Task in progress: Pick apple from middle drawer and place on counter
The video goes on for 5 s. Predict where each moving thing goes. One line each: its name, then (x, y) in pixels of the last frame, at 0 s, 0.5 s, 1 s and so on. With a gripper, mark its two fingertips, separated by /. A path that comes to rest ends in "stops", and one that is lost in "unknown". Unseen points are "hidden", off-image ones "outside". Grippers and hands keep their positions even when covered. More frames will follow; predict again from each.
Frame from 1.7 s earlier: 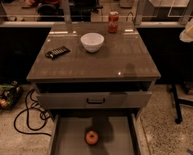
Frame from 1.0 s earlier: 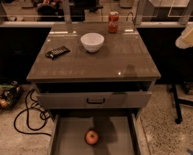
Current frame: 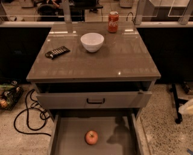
white robot gripper with yellow fingers: (179, 111)/(192, 54) (175, 118)/(188, 54) (172, 127)/(182, 65) (169, 140)/(175, 82) (160, 150)/(165, 95) (152, 154)/(156, 101) (148, 151)/(151, 101) (131, 147)/(137, 103) (126, 146)/(132, 106) (121, 148)/(127, 111) (119, 150)/(126, 113)

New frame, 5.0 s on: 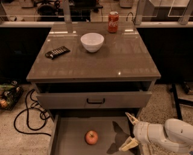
white robot gripper with yellow fingers: (119, 150)/(126, 113) (115, 149)/(121, 113) (109, 148)/(113, 114) (102, 148)/(106, 115) (98, 150)/(101, 118) (95, 152)/(98, 120) (93, 152)/(97, 120) (91, 151)/(94, 122) (89, 147)/(91, 126) (88, 144)/(90, 128) (87, 144)/(89, 129)

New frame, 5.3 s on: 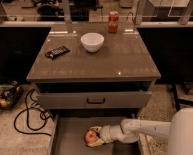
red apple: (91, 137) (91, 136) (94, 132) (99, 130) (104, 130) (109, 131) (114, 127) (114, 123) (114, 118) (114, 109) (117, 96)
white robot gripper with yellow fingers: (87, 144)/(89, 129) (88, 143)/(89, 128) (90, 140)/(92, 124) (94, 138)/(97, 121) (99, 139)/(102, 121) (103, 141)/(107, 121) (107, 137)/(111, 117) (107, 132)/(112, 113) (106, 127)/(112, 107) (105, 118)/(113, 98) (106, 104)/(116, 85)

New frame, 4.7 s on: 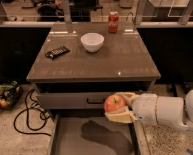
red apple: (115, 105) (118, 91) (124, 74) (131, 57) (139, 48) (141, 50) (139, 53) (134, 54) (129, 54) stops
white robot gripper with yellow fingers: (105, 114)/(114, 94) (107, 100)/(117, 80) (112, 82)/(124, 62) (120, 64)/(133, 46) (128, 55)/(141, 37) (131, 57)/(143, 41) (130, 58)/(141, 44) (126, 60)/(136, 46) (122, 60)/(132, 47) stops

